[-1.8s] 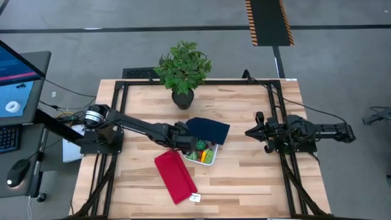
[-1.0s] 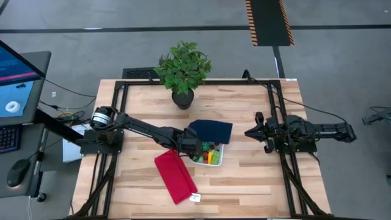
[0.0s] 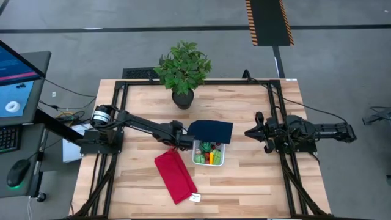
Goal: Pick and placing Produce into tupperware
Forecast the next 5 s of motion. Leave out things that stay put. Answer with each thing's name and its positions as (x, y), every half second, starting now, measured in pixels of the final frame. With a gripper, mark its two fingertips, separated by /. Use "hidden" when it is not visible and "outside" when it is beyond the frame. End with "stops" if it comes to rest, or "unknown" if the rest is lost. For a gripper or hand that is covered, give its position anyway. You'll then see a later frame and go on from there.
robot's left gripper: (173, 136)/(175, 137) (170, 137)/(172, 138) (169, 135)/(173, 137) (169, 135)/(175, 138) (170, 135)/(176, 138) (170, 135)/(176, 138) (170, 135)/(175, 137) (172, 136)/(173, 136) (172, 136)/(173, 137) (185, 144)/(186, 145) (194, 151)/(195, 153)

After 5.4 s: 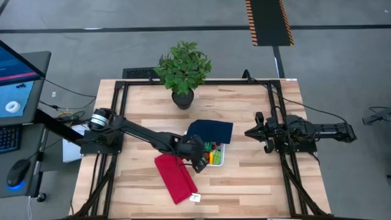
robot's left gripper: (201, 154)/(202, 155) (203, 148)/(206, 154) (213, 146)/(214, 155) (217, 151)/(218, 160) (208, 167)/(208, 177) (197, 181)/(197, 181) (176, 155)/(176, 155) (159, 138)/(159, 138) (152, 132)/(152, 132) (151, 133)/(151, 133) (153, 128)/(153, 128)

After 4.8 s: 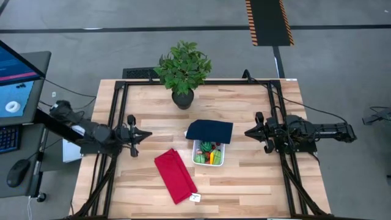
robot's left gripper: (153, 134)/(153, 134) (154, 127)/(154, 127) (153, 119)/(153, 119) (154, 122)/(154, 122) stops

